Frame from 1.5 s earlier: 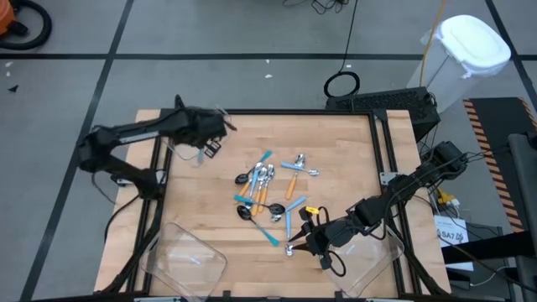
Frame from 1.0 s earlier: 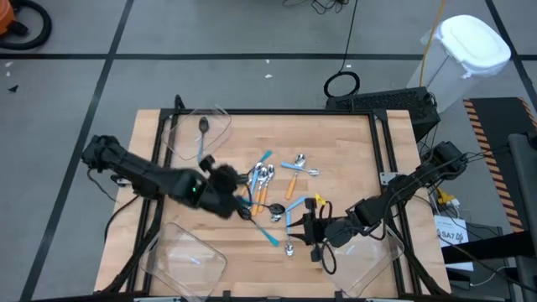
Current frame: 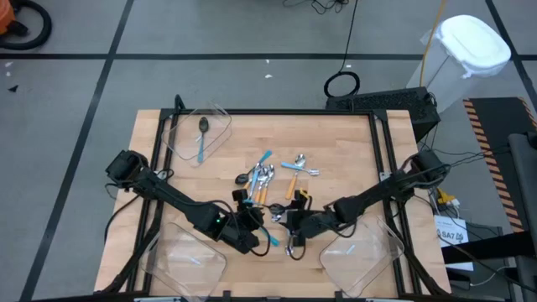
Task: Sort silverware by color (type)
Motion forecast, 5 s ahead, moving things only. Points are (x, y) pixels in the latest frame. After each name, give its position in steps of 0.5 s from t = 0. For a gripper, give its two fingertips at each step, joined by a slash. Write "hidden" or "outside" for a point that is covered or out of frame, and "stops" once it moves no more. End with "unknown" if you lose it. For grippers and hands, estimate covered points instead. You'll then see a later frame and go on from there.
black spoon with teal handle: (260, 204) (262, 205) (264, 206) (267, 206) stops
robot's left gripper: (263, 208)/(264, 213) (257, 210)/(258, 215) (257, 208)/(258, 213) (255, 214)/(256, 219) (255, 213)/(256, 218) (255, 213)/(256, 218) (255, 213)/(256, 218) (252, 218)/(254, 223) (253, 212)/(255, 217) (254, 209)/(256, 214) (255, 206)/(257, 212)
robot's right gripper: (278, 221)/(279, 209) (266, 212)/(269, 201) (261, 214)/(263, 203) (262, 211)/(264, 201) (265, 207)/(265, 204) (267, 206)/(267, 205) (276, 210)/(276, 209) (279, 209)/(279, 208) stops

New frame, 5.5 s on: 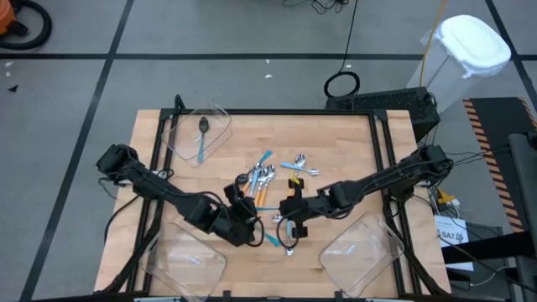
black spoon with teal handle: (270, 209) (269, 213) (268, 214) (268, 214) (268, 213) (268, 213) (268, 213) (268, 211) (266, 207) (265, 201) (263, 195)
robot's left gripper: (255, 200)/(260, 217) (251, 200)/(255, 217) (250, 198)/(254, 216) (253, 200)/(256, 215) (254, 204)/(255, 212) (254, 208)/(254, 213) (254, 207)/(255, 212) (254, 207)/(254, 212) (253, 207)/(254, 212) (250, 206)/(251, 211) (247, 196)/(248, 200)
robot's right gripper: (280, 208)/(280, 208) (281, 213)/(281, 212) (280, 215)/(280, 214) (280, 213)/(280, 212) (279, 213)/(279, 212) (279, 213)/(279, 212) (279, 213)/(279, 212) (279, 217)/(279, 210) (273, 221)/(273, 206) (287, 224)/(287, 209) (292, 236)/(292, 223)

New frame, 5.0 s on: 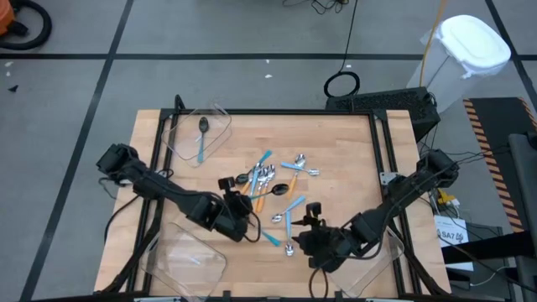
black spoon with teal handle: (263, 195) (246, 175) (236, 166) (219, 152) (205, 140) hidden hidden hidden (195, 139) stops
robot's left gripper: (247, 196)/(248, 200) (233, 178)/(235, 182) (226, 168)/(228, 172) (214, 154)/(216, 157) (193, 137)/(196, 140) (183, 126)/(186, 128) (187, 131)/(191, 133) (193, 133)/(196, 135) stops

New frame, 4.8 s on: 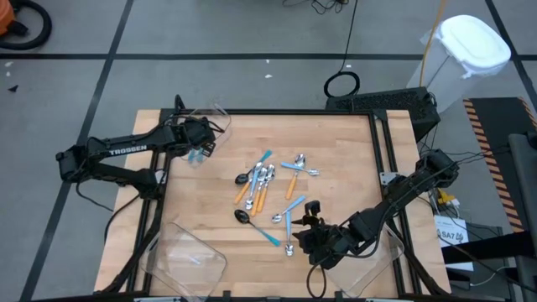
robot's left gripper: (193, 133)/(197, 136) (210, 140)/(213, 143) (240, 172)/(243, 177) (262, 201)/(263, 207) (261, 222)/(262, 228) (263, 214)/(264, 219) (270, 209)/(270, 215) (266, 214)/(266, 219) (264, 221)/(264, 227) (261, 223)/(261, 229) (261, 223)/(260, 229)
robot's right gripper: (292, 232)/(292, 222) (293, 232)/(293, 221) (293, 228)/(293, 218) (291, 217)/(290, 207) (293, 219)/(293, 209) (291, 206)/(291, 197) (287, 211)/(287, 201) (276, 211)/(279, 202) (274, 234)/(277, 224) (265, 239)/(268, 229) (260, 235)/(263, 226)

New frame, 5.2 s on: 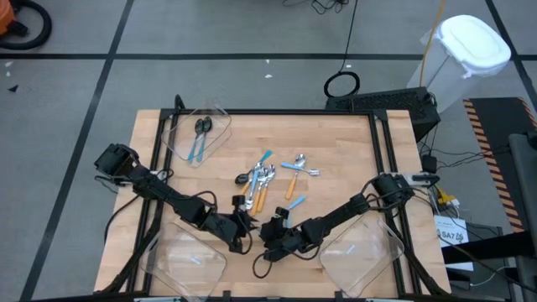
black spoon with teal handle: (257, 227) (258, 226) (261, 224) (268, 222) (282, 228) (292, 237) (294, 242) stops
robot's left gripper: (258, 222)/(258, 228) (256, 210)/(256, 215) (256, 201)/(256, 207) (254, 202)/(254, 207) (256, 213)/(256, 218) (254, 209)/(254, 214) (255, 201)/(256, 207) (253, 210)/(254, 216) (253, 201)/(254, 206) (254, 194)/(255, 199) (254, 196)/(255, 201)
robot's right gripper: (259, 234)/(262, 225) (260, 227)/(262, 223) (260, 222)/(261, 222) (270, 219)/(270, 219) (279, 219)/(279, 219) (283, 220)/(283, 220) (285, 231)/(285, 227) (282, 247)/(282, 236) (280, 238)/(280, 228) (280, 231)/(281, 221) (286, 240)/(287, 230)

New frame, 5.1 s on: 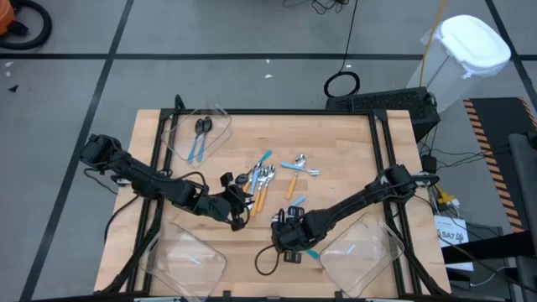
black spoon with teal handle: (296, 242) (296, 242) (293, 242) (291, 241) (289, 242) (283, 233) (288, 216) (291, 196) (299, 178) (311, 162) (317, 151)
robot's left gripper: (254, 196)/(255, 202) (254, 198)/(255, 203) (254, 199)/(255, 205) (253, 205)/(254, 211) (250, 214)/(250, 220) (247, 218)/(248, 223) (247, 216)/(248, 221) (250, 195)/(252, 201) (255, 182)/(258, 186) (254, 167)/(257, 172) (245, 154)/(249, 158)
robot's right gripper: (285, 240)/(286, 231) (286, 240)/(287, 231) (285, 234)/(285, 233) (280, 231)/(280, 231) (286, 231)/(286, 230) (275, 218)/(275, 218) (286, 201)/(286, 201) (296, 169)/(296, 169) (287, 174)/(287, 174) (305, 156)/(305, 156) (312, 145)/(313, 145)

